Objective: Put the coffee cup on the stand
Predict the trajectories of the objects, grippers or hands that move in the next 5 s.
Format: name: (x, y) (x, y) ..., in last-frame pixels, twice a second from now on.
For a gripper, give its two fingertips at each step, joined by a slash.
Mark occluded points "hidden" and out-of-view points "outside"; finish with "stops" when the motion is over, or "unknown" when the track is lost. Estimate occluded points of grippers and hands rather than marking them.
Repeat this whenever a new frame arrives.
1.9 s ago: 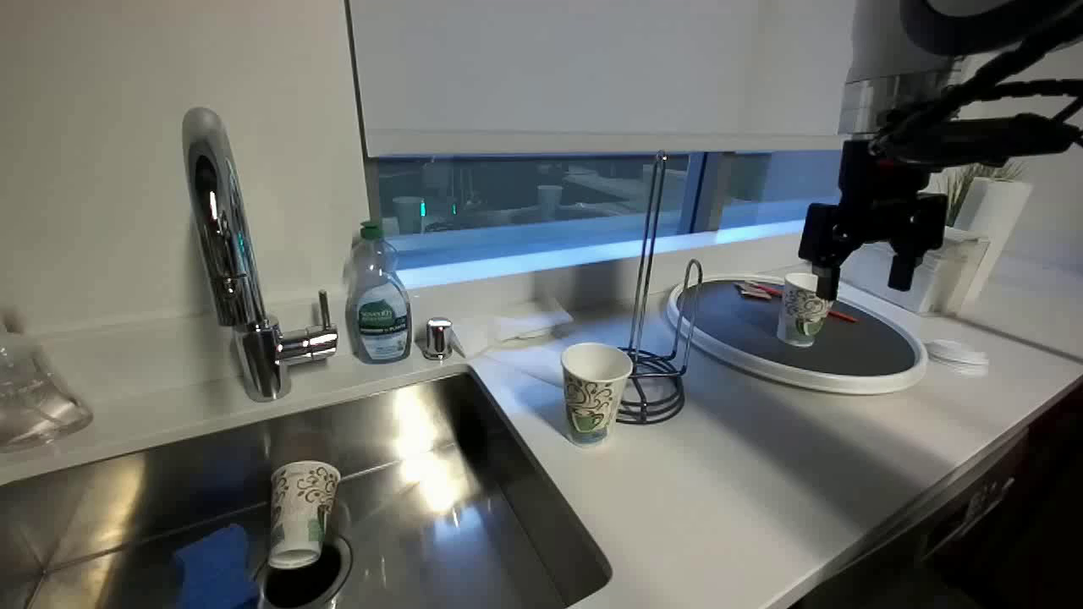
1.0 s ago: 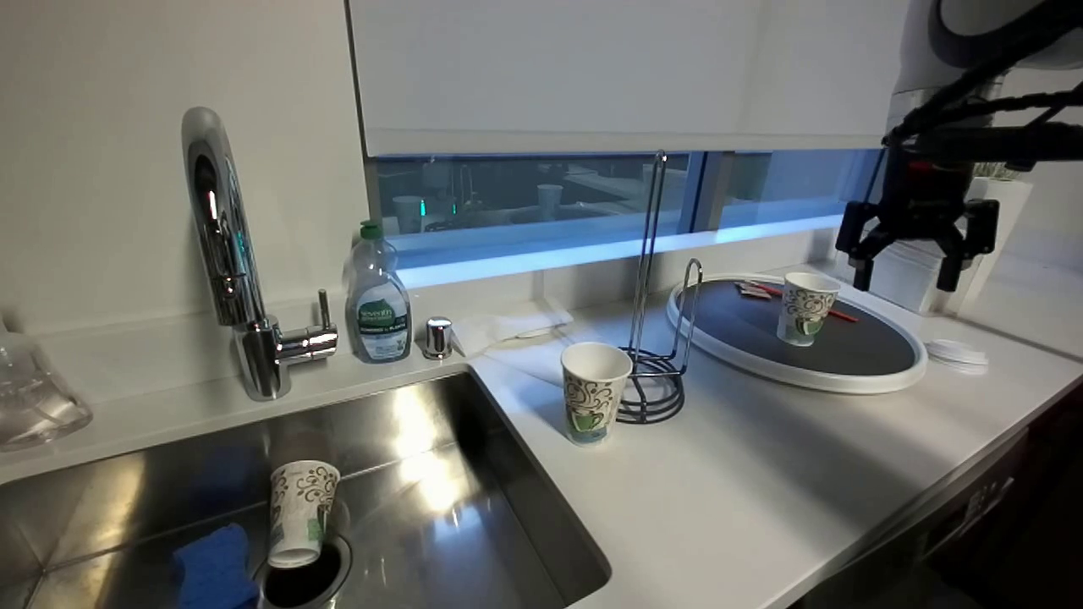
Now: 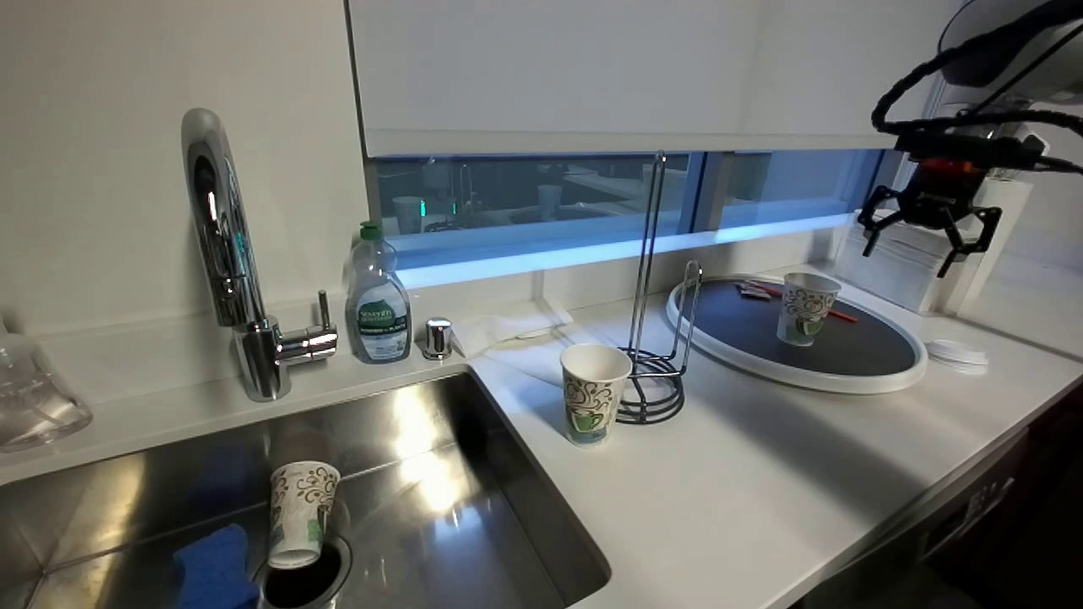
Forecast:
patterned paper coffee cup: (807, 310) (807, 310) (807, 310) (807, 310) (807, 310) (807, 310) (807, 310) (805, 311) (802, 311) (800, 310) (788, 294)
gripper: (939, 277)/(870, 258) (931, 275)/(867, 255) (905, 282)/(853, 258) (884, 297)/(833, 276) (867, 310)/(817, 291) (856, 323)/(806, 305) (847, 338)/(797, 321) (831, 347)/(784, 328) (819, 345)/(783, 330) (810, 343)/(785, 332) (805, 328)/(780, 317)

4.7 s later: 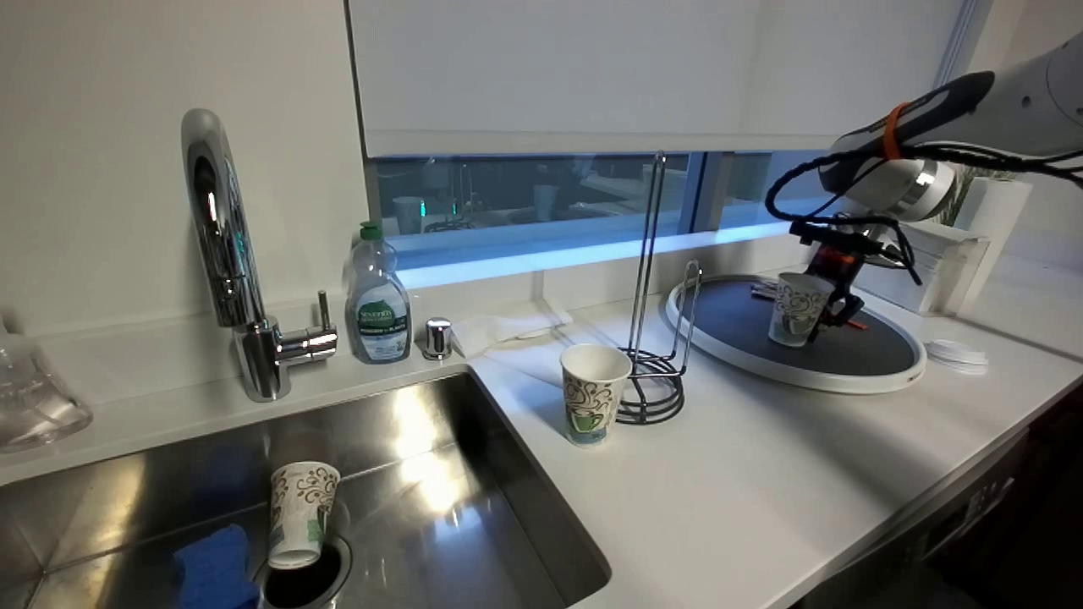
patterned paper coffee cup: (799, 310) (778, 281) (757, 252) (742, 243) (736, 229) (724, 223) (703, 195) (715, 203) (725, 210) (729, 211) (732, 201)
gripper: (809, 341)/(784, 330) (798, 311)/(773, 299) (763, 280)/(740, 264) (743, 267)/(722, 248) (735, 248)/(715, 227) (722, 238)/(704, 215) (698, 198)/(682, 172) (707, 199)/(694, 171) (731, 212)/(718, 186) (731, 212)/(718, 186) (732, 192)/(717, 166)

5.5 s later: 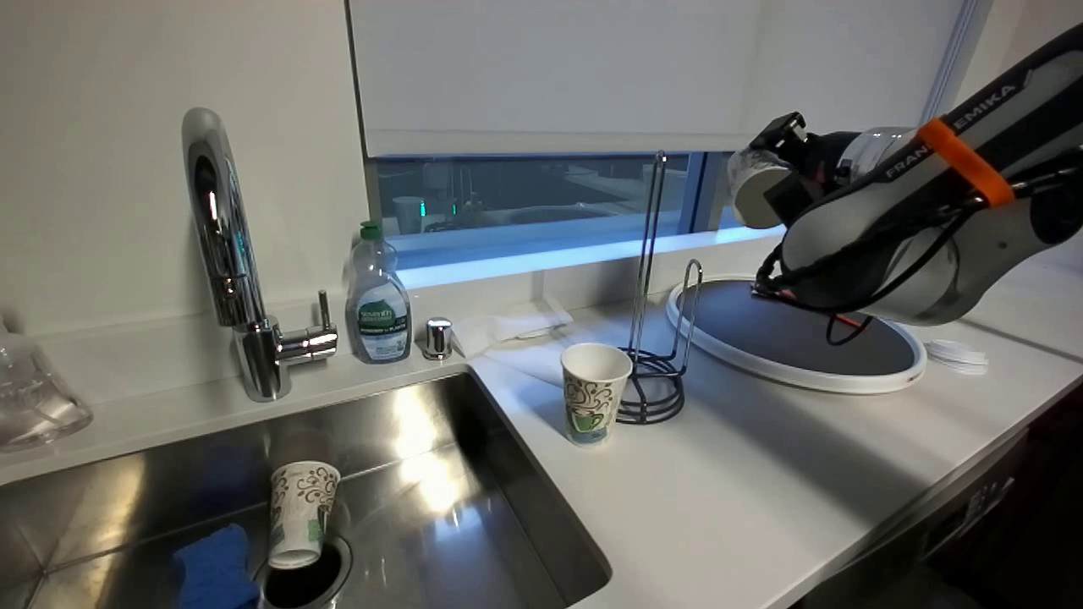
patterned paper coffee cup: (760, 188) (754, 171) (743, 184) (720, 199) (710, 181) (705, 196) (694, 218) (693, 233) (699, 247) stops
gripper: (771, 165)/(754, 141) (767, 137)/(747, 115) (752, 152)/(728, 135) (726, 167)/(701, 152) (718, 147)/(693, 132) (712, 161)/(684, 152) (699, 179)/(669, 173) (702, 189)/(670, 184) (720, 201)/(687, 195) (725, 200)/(690, 196) (731, 207)/(696, 203)

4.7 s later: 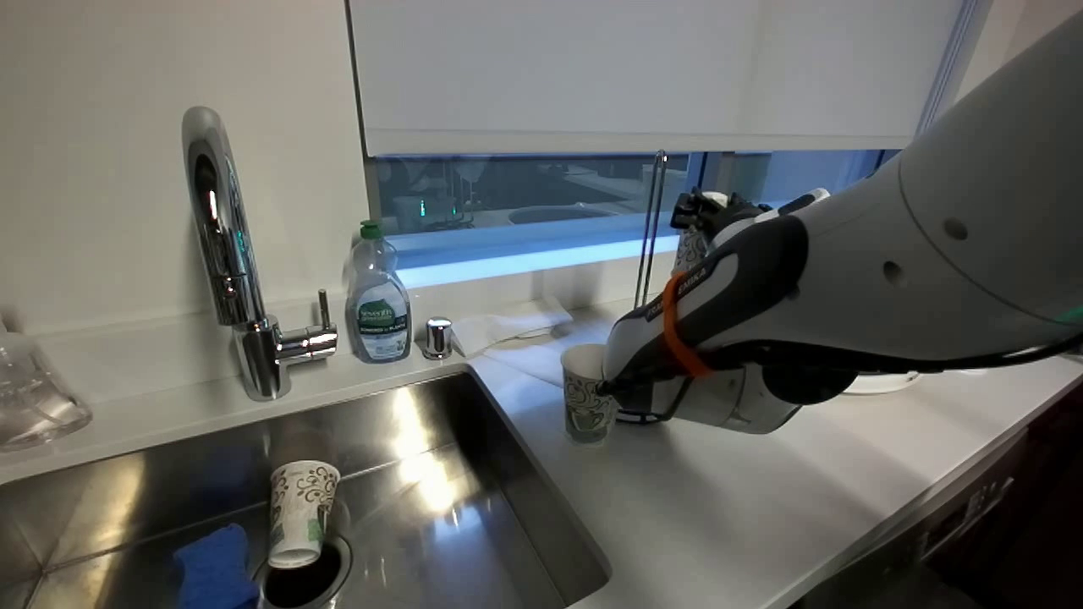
patterned paper coffee cup: (699, 249) (696, 250) (693, 251) (691, 255) (686, 285) hidden hidden (684, 301) stops
gripper: (728, 199)/(693, 195) (729, 209)/(693, 205) (719, 208)/(684, 205) (717, 208)/(679, 206) (732, 210)/(668, 206) (740, 194)/(676, 189) (754, 182)/(691, 173) (772, 167)/(711, 155) (770, 166)/(712, 153) (774, 179)/(722, 164) (784, 192)/(741, 169)

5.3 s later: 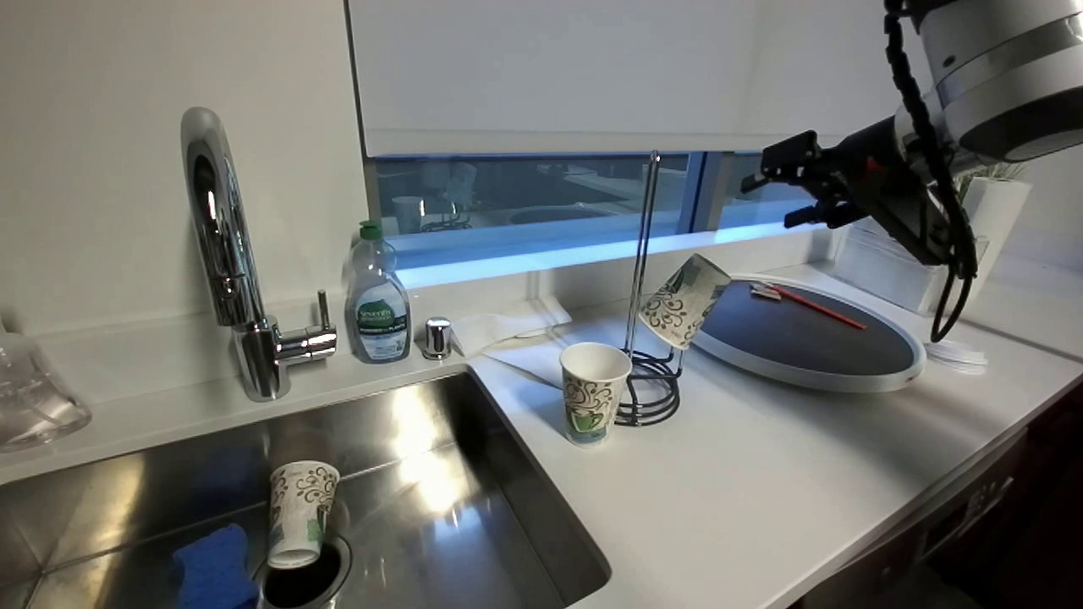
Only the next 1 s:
gripper: (782, 220)/(744, 189) (783, 242)/(743, 212) (783, 243)/(743, 213)

